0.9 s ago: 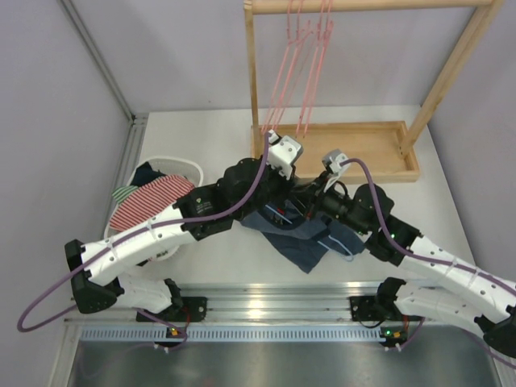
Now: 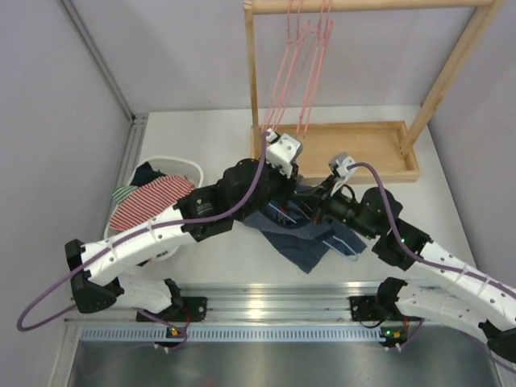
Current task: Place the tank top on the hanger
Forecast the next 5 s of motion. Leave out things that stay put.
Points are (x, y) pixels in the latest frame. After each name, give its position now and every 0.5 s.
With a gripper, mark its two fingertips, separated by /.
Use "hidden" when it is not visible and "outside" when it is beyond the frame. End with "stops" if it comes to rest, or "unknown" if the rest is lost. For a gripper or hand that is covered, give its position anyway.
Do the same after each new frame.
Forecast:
navy printed tank top: (300, 225) (300, 225) (302, 225) (335, 205) (352, 184) (370, 162) (385, 142) (387, 132) (385, 137) (384, 138) (388, 138)
light blue wire hanger: (310, 214) (316, 216) (334, 215) (388, 187) (399, 148) (411, 110) (422, 74) (431, 59) (433, 65) (436, 67) (443, 71)
robot's left gripper: (296, 173)/(301, 176) (291, 164)/(307, 175) (264, 148)/(283, 157) (250, 141)/(270, 150) (251, 143)/(270, 151) (250, 148)/(268, 156) (253, 152)/(271, 161) (258, 154)/(276, 164) (262, 156)/(280, 166) (262, 158)/(280, 169) (257, 159)/(277, 171)
robot's right gripper: (290, 195)/(290, 195) (301, 201)/(301, 201) (327, 202)/(327, 202) (387, 173)/(387, 173) (416, 94)/(416, 94) (412, 84)/(412, 84) (423, 56)/(423, 56) (436, 35)/(436, 35) (436, 48)/(436, 48) (431, 57)/(443, 62) (437, 67)/(466, 79)

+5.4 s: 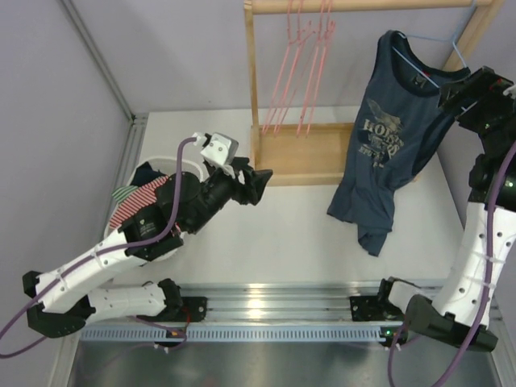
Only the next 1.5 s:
robot's left gripper: (249, 159)/(271, 170) (234, 162)/(259, 170) (224, 169)/(249, 174) (234, 192)/(258, 197)
robot's right gripper: (445, 84)/(479, 99) (334, 158)/(363, 159) (367, 210)/(393, 223) (337, 208)/(363, 215)

